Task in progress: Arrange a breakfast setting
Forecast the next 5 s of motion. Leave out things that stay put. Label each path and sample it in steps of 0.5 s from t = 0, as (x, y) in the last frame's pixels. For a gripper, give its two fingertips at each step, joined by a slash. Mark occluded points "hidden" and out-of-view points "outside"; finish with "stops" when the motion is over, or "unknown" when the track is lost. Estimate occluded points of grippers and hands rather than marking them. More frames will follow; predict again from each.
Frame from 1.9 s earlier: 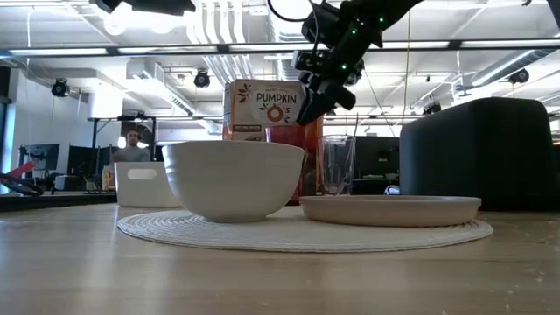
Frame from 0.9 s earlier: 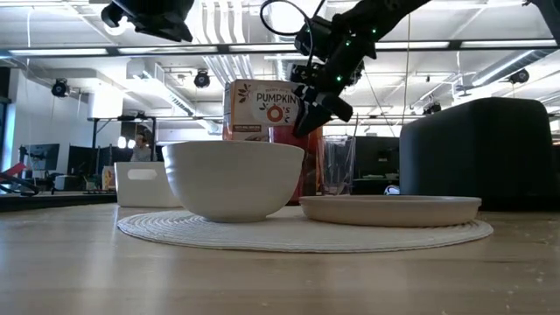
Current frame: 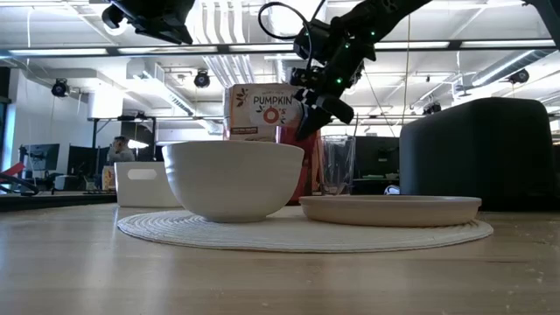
pink translucent cup: (295, 165) (299, 157) (305, 149) (307, 150) (313, 154) stops
white plastic bin: (156, 184) (156, 184) (156, 184) (156, 184) (156, 184) (156, 184) (156, 184) (156, 184) (153, 184) (144, 184) (124, 180)
robot's left gripper: (181, 41)/(190, 41) (181, 41)/(190, 41) (181, 41)/(190, 42) (187, 43)/(195, 44) (187, 56)/(194, 56) (170, 83)/(174, 83) (159, 116)/(161, 119) (161, 153)/(159, 154) (156, 177)/(154, 179) (151, 191)/(151, 191) (140, 186)/(140, 186)
robot's right gripper: (298, 139)/(298, 139) (303, 123)/(303, 123) (310, 111)/(310, 111) (312, 110)/(312, 110) (313, 113)/(311, 115) (314, 103)/(307, 107) (303, 81)/(297, 82) (313, 93)/(309, 92) (317, 95)/(313, 95) stops

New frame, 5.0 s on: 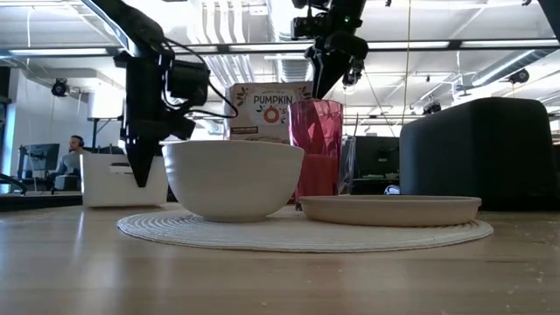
white plastic bin: (124, 180) (92, 169) (42, 145) (28, 119) (60, 113) (107, 102) (194, 87) (265, 99) (271, 142) (271, 152) (271, 157)
robot's left gripper: (140, 186)/(140, 186) (115, 173)/(115, 173) (48, 129)/(48, 129) outside outside outside outside outside outside outside outside
robot's right gripper: (320, 98)/(316, 98) (320, 99)/(317, 98) (323, 99)/(323, 100) (345, 100)/(344, 102) (343, 99)/(341, 100) (341, 99)/(339, 100) (319, 94)/(318, 95) (294, 85)/(296, 86) (289, 83)/(291, 84) stops

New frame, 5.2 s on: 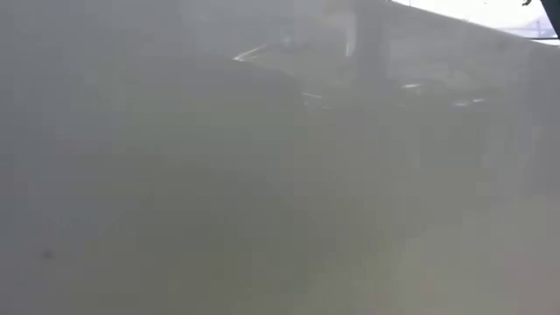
white plastic bin: (271, 157) (271, 157) (271, 157) (271, 157) (271, 157) (271, 157) (271, 157) (271, 157) (277, 157) (312, 157) (384, 150)
robot's left gripper: outside outside (104, 66)/(102, 66) (110, 82)/(110, 83) (97, 121)/(97, 123) (99, 117)/(99, 118) stops
robot's right gripper: (289, 82)/(290, 83) (286, 80)/(288, 82) (280, 77)/(287, 81) (282, 63)/(292, 72) (340, 34)/(353, 42) (392, 33)/(409, 41) (395, 39)/(419, 54) (425, 72)/(453, 89) (431, 103)/(457, 120) (447, 120)/(458, 128) (513, 119)/(513, 120)

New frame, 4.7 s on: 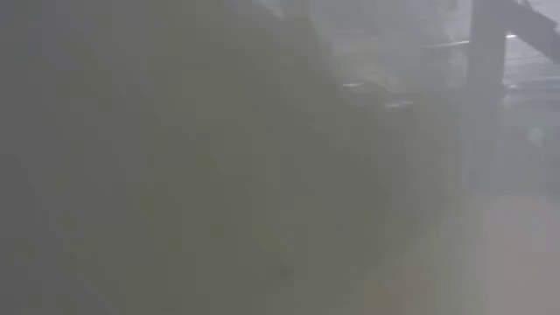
white plastic bin: (333, 157) (418, 146) (503, 134) (555, 127) hidden hidden hidden hidden hidden hidden hidden
robot's left gripper: (99, 117)/(99, 118) (99, 117)/(99, 118) (99, 117)/(99, 118) (99, 117)/(99, 118) (106, 109)/(107, 110) stops
robot's right gripper: (454, 123)/(459, 126) outside outside outside outside outside outside outside outside outside outside

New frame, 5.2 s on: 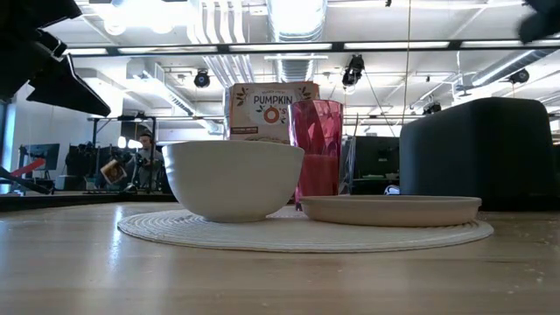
robot's left gripper: (110, 109)/(110, 110) (140, 69)/(141, 70) (171, 53)/(174, 54) (164, 77)/(166, 78) (162, 87)/(164, 89) (153, 97)/(155, 99) (150, 95)/(153, 96) (153, 95)/(156, 96) (173, 108)/(174, 110) (208, 125)/(209, 125) (207, 123)/(210, 123)
robot's right gripper: outside (473, 64)/(464, 64) (396, 70)/(399, 68) (365, 92)/(367, 95) (366, 111)/(368, 115) (371, 102)/(368, 114) (419, 92)/(407, 104) (433, 90)/(422, 100) (437, 106)/(425, 114) stops

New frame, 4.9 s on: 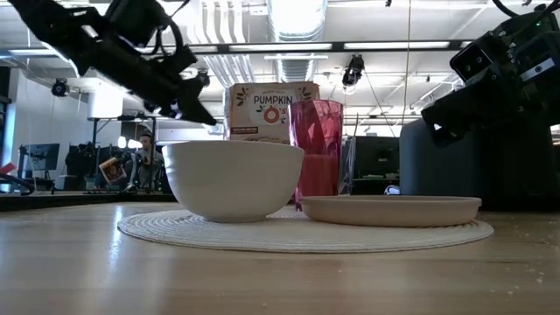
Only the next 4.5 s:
Pumpkin O's cereal box: (272, 144) (272, 144) (272, 144) (272, 144) (271, 145) (269, 147) (254, 146) (224, 143) (204, 139) (198, 134)
robot's left gripper: (212, 122)/(214, 123) (200, 124)/(211, 125) (218, 127)/(227, 125) (223, 131)/(233, 129) (238, 136)/(245, 133) (240, 143)/(243, 141) (233, 143)/(234, 142) (196, 139)/(197, 138) (171, 141)/(172, 141) (170, 131)/(171, 130)

